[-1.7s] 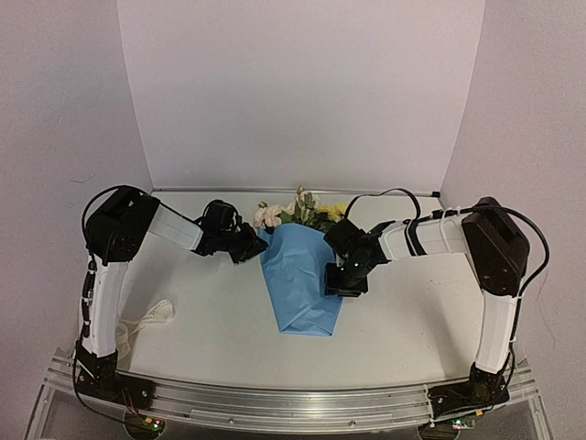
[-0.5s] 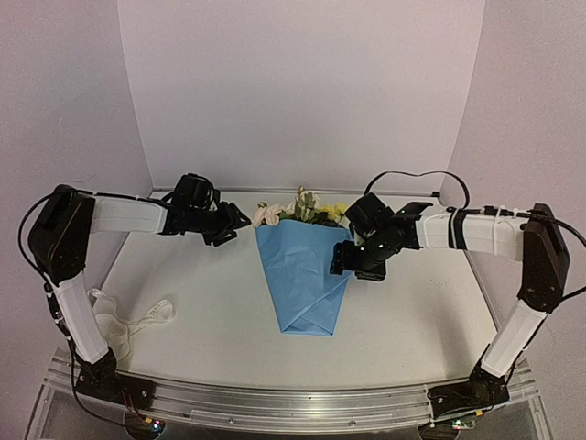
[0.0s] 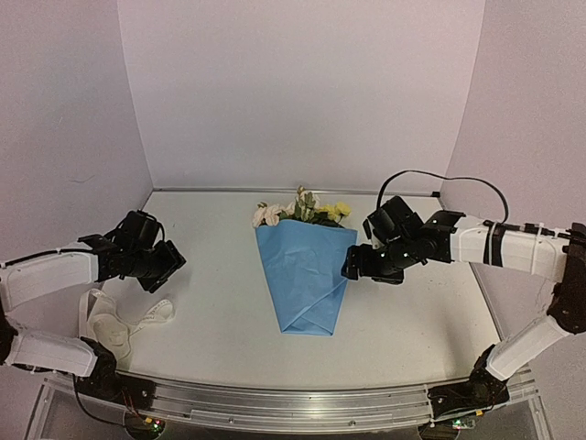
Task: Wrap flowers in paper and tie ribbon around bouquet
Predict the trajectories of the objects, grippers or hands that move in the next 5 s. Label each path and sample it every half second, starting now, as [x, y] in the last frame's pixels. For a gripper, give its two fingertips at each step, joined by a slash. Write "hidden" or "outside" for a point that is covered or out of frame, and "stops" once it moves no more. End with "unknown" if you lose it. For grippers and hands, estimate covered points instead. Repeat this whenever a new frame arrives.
cream printed ribbon: [119, 324] [121, 323] [124, 322] [193, 323] [249, 324] [249, 324] [249, 324] [250, 323] [252, 322] [253, 318] [253, 316]
left gripper: [186, 261]/[168, 280] [195, 282]/[183, 293] [203, 303]/[199, 307] [218, 278]/[211, 285] [216, 265]/[208, 274] [189, 295]/[174, 307] [204, 313]/[180, 330] [196, 323]/[175, 338] [163, 327]/[155, 334] [156, 328]/[151, 333] [154, 337]/[149, 343]
right gripper: [342, 274]/[371, 278] [353, 276]/[380, 282] [364, 278]/[390, 286] [366, 283]/[392, 288] [351, 287]/[377, 288] [280, 295]/[305, 290] [252, 309]/[274, 303] [255, 317]/[270, 311] [258, 315]/[264, 315] [256, 301]/[262, 301] [265, 289]/[270, 290]

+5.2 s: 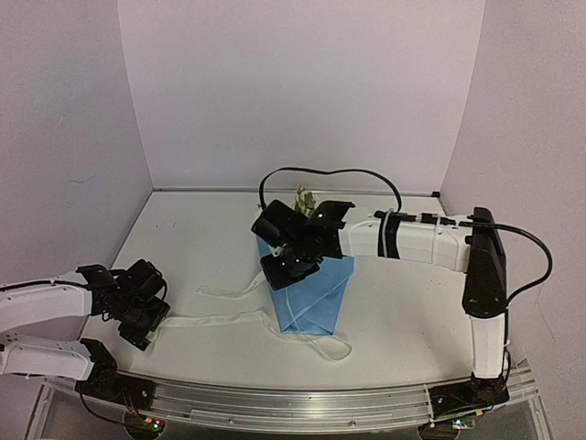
flower bouquet in blue paper: [305, 262] [305, 262] [305, 262] [305, 262] [305, 262] [305, 262] [305, 262] [305, 262] [304, 259] [304, 254] [303, 250]
cream printed ribbon: [259, 314] [275, 309] [296, 285] [311, 277] [302, 314] [300, 320] stops
left gripper: [156, 335]/[151, 341] [155, 315]/[151, 318] [151, 283]/[148, 286] [150, 271]/[147, 274] [148, 293]/[143, 297] [160, 270]/[138, 284] [201, 270]/[180, 285] [242, 271]/[221, 286] [263, 266]/[245, 279] [271, 257]/[258, 268] [278, 250]/[266, 259]
right gripper: [275, 284]/[280, 285] [332, 264]/[338, 265] [410, 268]/[415, 270] [455, 274]/[459, 277] [449, 307]/[456, 309] [420, 306]/[446, 313] [380, 292]/[404, 302] [340, 277]/[363, 291] [325, 269]/[344, 282] [327, 266]/[342, 274] [328, 261]/[339, 265]

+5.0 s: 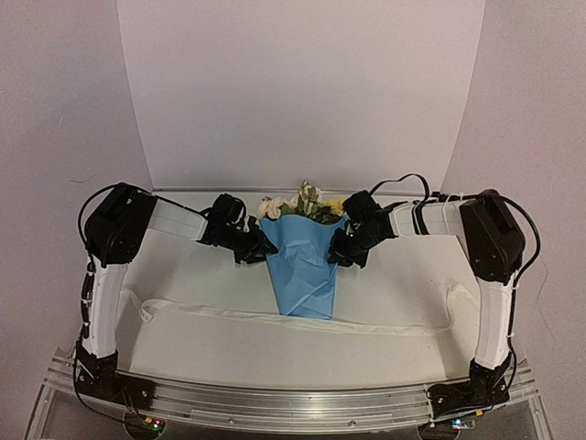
flower bouquet in blue paper: [303, 250] [302, 248] [304, 248] [304, 252] [302, 264] [305, 275] [309, 280] stops
left gripper: [278, 250]/[266, 259] [278, 248]/[267, 255] [279, 245]/[268, 252] [278, 250]/[269, 257] [273, 257]/[266, 264] [264, 261]/[257, 270] [244, 268]/[234, 280] [208, 280]/[194, 296] [181, 289]/[167, 305] [168, 292]/[157, 303] [154, 294]/[148, 301]
right gripper: [328, 261]/[339, 265] [327, 257]/[338, 260] [329, 258]/[339, 261] [330, 264]/[340, 267] [330, 275]/[340, 279] [327, 286]/[343, 294] [345, 297]/[367, 308] [397, 308]/[418, 320] [429, 315]/[448, 327] [431, 318]/[445, 327] [434, 320]/[443, 327]

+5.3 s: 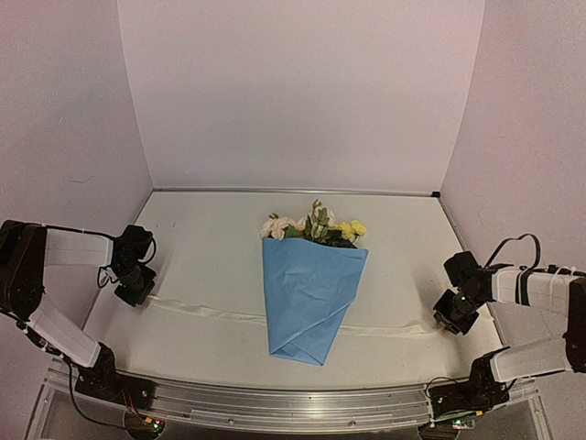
cream printed ribbon: [300, 324] [301, 314] [298, 298] [291, 295] [293, 294] [287, 294] [325, 299] [342, 304] [338, 302] [332, 298] [330, 296]
left gripper: [146, 296]/[143, 300] [157, 275]/[154, 278] [170, 256]/[167, 260] [178, 255]/[176, 258] [178, 255]/[177, 258] [191, 241]/[189, 245] [311, 272]/[306, 276] [343, 270]/[335, 276] [329, 252]/[320, 258] [322, 241]/[313, 246] [293, 231]/[281, 243]
right gripper: [436, 322]/[441, 326] [441, 315]/[445, 318] [429, 295]/[433, 298] [374, 278]/[378, 281] [354, 280]/[359, 282] [380, 280]/[385, 283] [395, 283]/[400, 286] [396, 276]/[400, 279] [373, 259]/[377, 262] [340, 240]/[345, 243] [315, 253]/[319, 255]

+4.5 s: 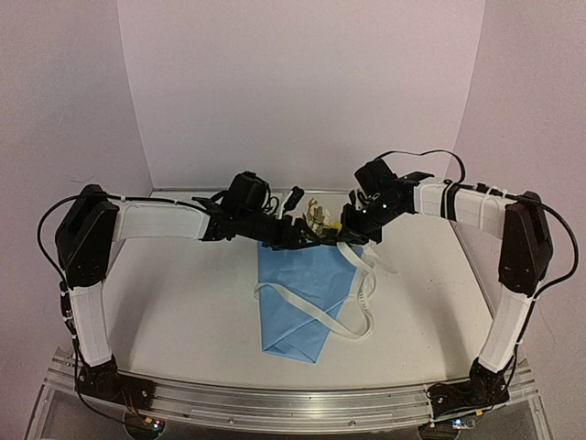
left gripper: [321, 240]/[312, 246] [291, 230]/[279, 243] [275, 243]/[262, 254] [298, 249]/[284, 255] [321, 268]/[306, 269] [318, 267]/[309, 268] [301, 252]/[298, 255] [290, 239]/[287, 242] [302, 259]/[299, 262] [314, 285]/[311, 288] [313, 290]/[310, 293]
right gripper: [338, 239]/[342, 242] [313, 254]/[318, 256] [305, 278]/[332, 276] [345, 296]/[370, 295] [357, 313]/[374, 313] [371, 322]/[381, 323] [397, 318]/[402, 319] [418, 300]/[424, 302] [391, 274]/[407, 280] [352, 270]/[372, 278] [346, 278]/[356, 283]

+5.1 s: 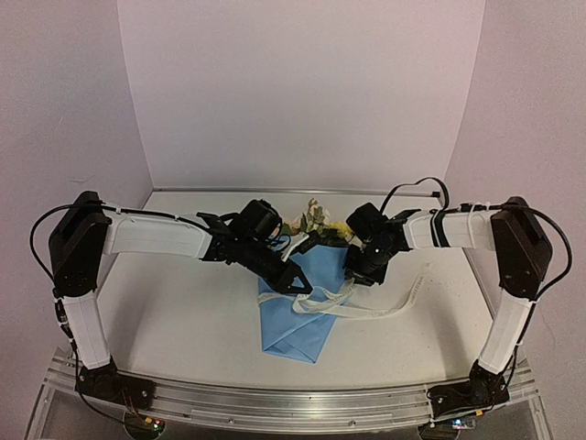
cream printed ribbon: [339, 301] [342, 301] [342, 305] [341, 314] [342, 321] [343, 323] [344, 322] [344, 320] stops
left gripper: [313, 290]/[310, 293] [308, 292]/[304, 296] [295, 289]/[291, 293] [286, 291]/[282, 295] [275, 308]/[265, 311] [273, 317]/[265, 319] [283, 308]/[280, 312] [297, 294]/[294, 298] [293, 284]/[290, 287] [294, 278]/[291, 281] [294, 276]/[291, 280]
right gripper: [348, 278]/[355, 282] [350, 266]/[356, 269] [349, 256]/[354, 259] [354, 261]/[358, 264] [360, 271]/[367, 274] [365, 289]/[380, 292] [365, 301]/[382, 302] [359, 294]/[370, 296] [356, 297]/[370, 299] [353, 310]/[368, 313] [351, 317]/[363, 321]

